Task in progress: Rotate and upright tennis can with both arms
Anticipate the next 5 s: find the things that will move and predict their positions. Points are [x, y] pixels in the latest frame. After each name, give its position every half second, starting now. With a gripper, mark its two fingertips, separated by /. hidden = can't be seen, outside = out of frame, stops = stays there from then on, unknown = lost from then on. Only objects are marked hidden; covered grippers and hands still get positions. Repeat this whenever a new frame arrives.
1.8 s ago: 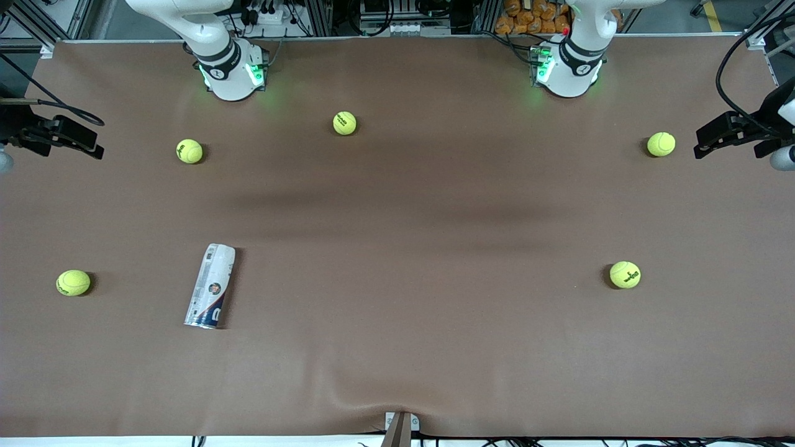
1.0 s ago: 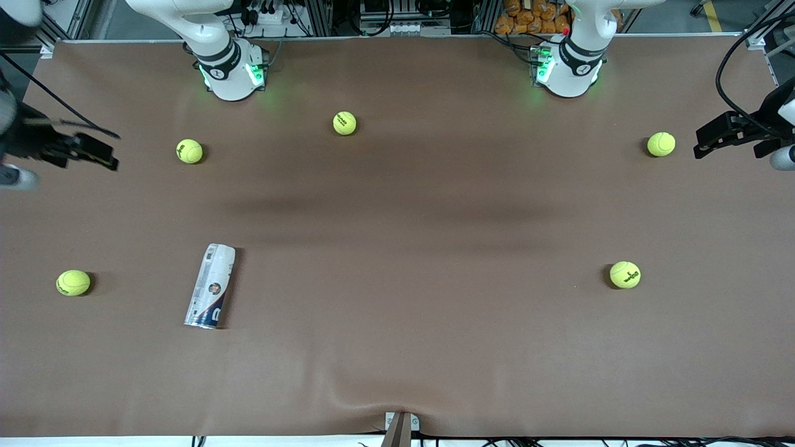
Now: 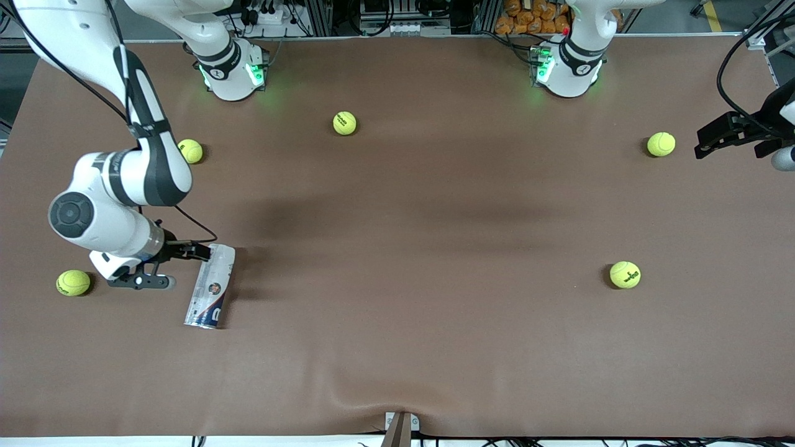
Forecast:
white and blue tennis ball can: [210, 286] [210, 286] [210, 286] [212, 287] [214, 287] [230, 286] [299, 278] [352, 245] [390, 226] [403, 223] [404, 225]
robot's left gripper: [699, 155]/[754, 153] [699, 155]/[755, 153] [693, 160]/[747, 159] [694, 160]/[748, 158] [692, 160]/[745, 158] [691, 160]/[745, 158] [682, 169]/[734, 168] [677, 175]/[728, 175] [681, 177]/[731, 178] [671, 185]/[716, 186] [641, 202]/[670, 204]
robot's right gripper: [169, 257]/[204, 258] [185, 268]/[219, 269] [195, 275]/[229, 274] [197, 279]/[230, 278] [200, 282]/[229, 281] [215, 279]/[240, 277] [282, 272]/[307, 261] [339, 249]/[356, 230] [381, 237]/[386, 215] [396, 235]/[393, 213] [398, 241]/[392, 215]

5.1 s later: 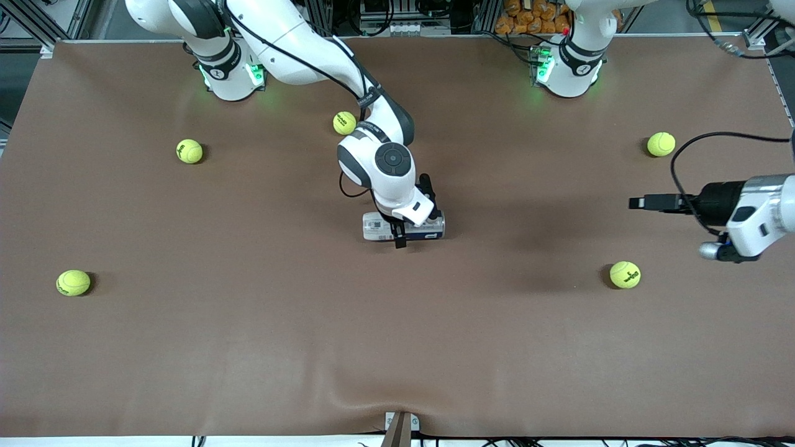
robot's left gripper: [630, 204]/[657, 206] [592, 208]/[609, 212] [559, 210]/[566, 213] [516, 214]/[522, 217] [484, 220]/[491, 223] [470, 221]/[477, 223] [447, 218]/[457, 221] [437, 219]/[445, 221] [429, 222]/[433, 223] [428, 228]/[428, 229] [420, 223]/[421, 223]
robot's right gripper: [398, 242]/[392, 214] [398, 241]/[393, 210] [361, 227]/[360, 190] [235, 278]/[252, 238] [142, 277]/[175, 243] [107, 237]/[156, 224] [71, 222]/[123, 219] [30, 198]/[76, 197] [57, 179]/[100, 181] [18, 152]/[63, 157] [18, 134]/[65, 139]

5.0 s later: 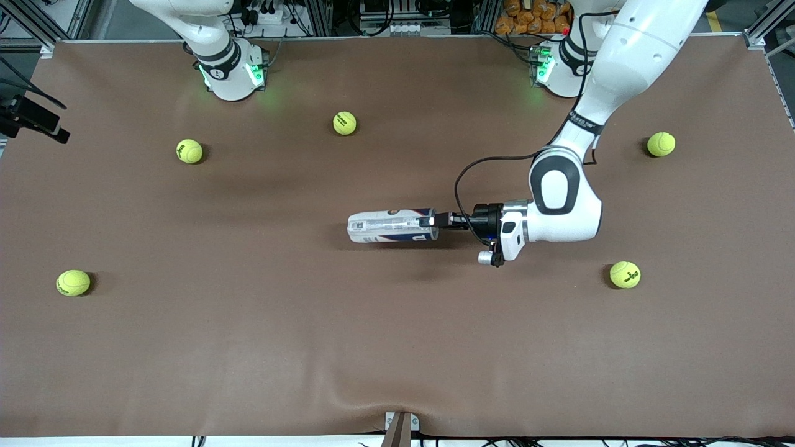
white and blue tennis ball can: [393, 226] [406, 222] [408, 209] [409, 198] [406, 192] [403, 195] [401, 200] [403, 201] [406, 201] stops
robot's left gripper: [420, 223]/[421, 223] [419, 219]/[420, 219] [417, 207]/[419, 207] [409, 185]/[411, 185] [391, 178]/[393, 177] [388, 185]/[389, 184] [383, 189]/[385, 189] [383, 192]/[388, 190] [381, 193]/[390, 191] [378, 197]/[412, 186] [409, 204]/[449, 190]
robot's right gripper: [18, 134]/[65, 139] [36, 130]/[84, 133] [38, 125]/[87, 127] [38, 125]/[87, 127] [46, 127]/[95, 128] [42, 128]/[91, 130] [42, 128]/[91, 130] [42, 129]/[91, 130] [41, 131]/[90, 132] stops

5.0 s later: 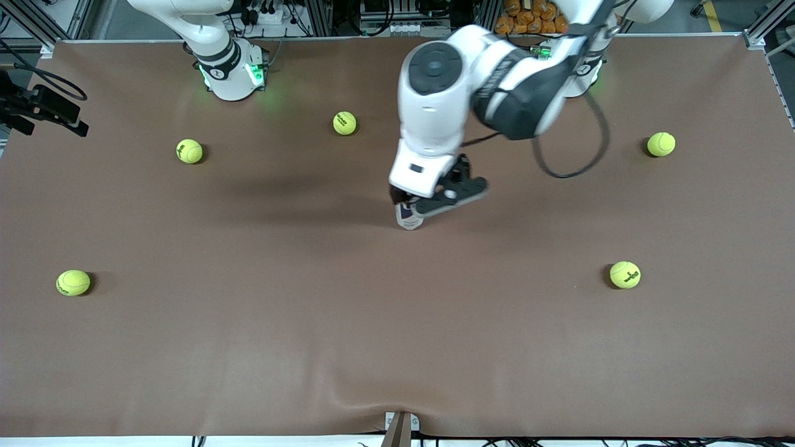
robot's left gripper: [408, 204]/[449, 190] [470, 229]/[512, 214] [541, 256]/[585, 241] [626, 248]/[673, 235] [640, 189]/[687, 180] [656, 154]/[705, 148] [687, 173]/[741, 169] [696, 175]/[751, 171] [696, 175]/[750, 171] [697, 174]/[752, 172] [714, 164]/[771, 161]

